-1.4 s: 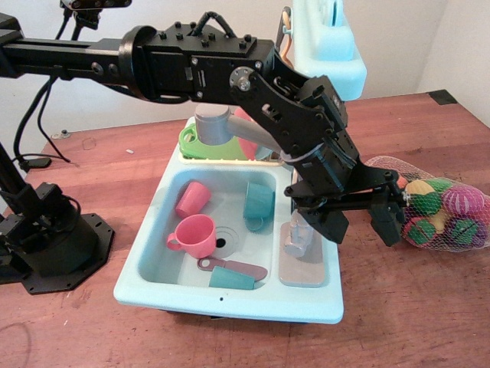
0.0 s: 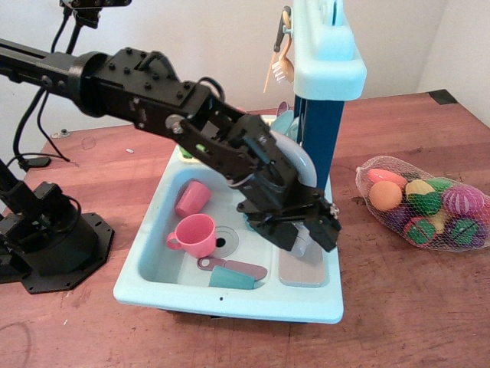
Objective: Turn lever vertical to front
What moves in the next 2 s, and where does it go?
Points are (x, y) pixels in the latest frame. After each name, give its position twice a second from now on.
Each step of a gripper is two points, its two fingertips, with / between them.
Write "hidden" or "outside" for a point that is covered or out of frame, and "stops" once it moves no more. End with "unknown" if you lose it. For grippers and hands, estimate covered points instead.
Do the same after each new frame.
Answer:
grey faucet lever: (296, 239) (294, 240) (285, 244) stops
black robot gripper: (289, 249)/(329, 250) (273, 251)/(311, 249) (205, 255)/(240, 254) (168, 248)/(198, 247) (168, 248)/(198, 247)

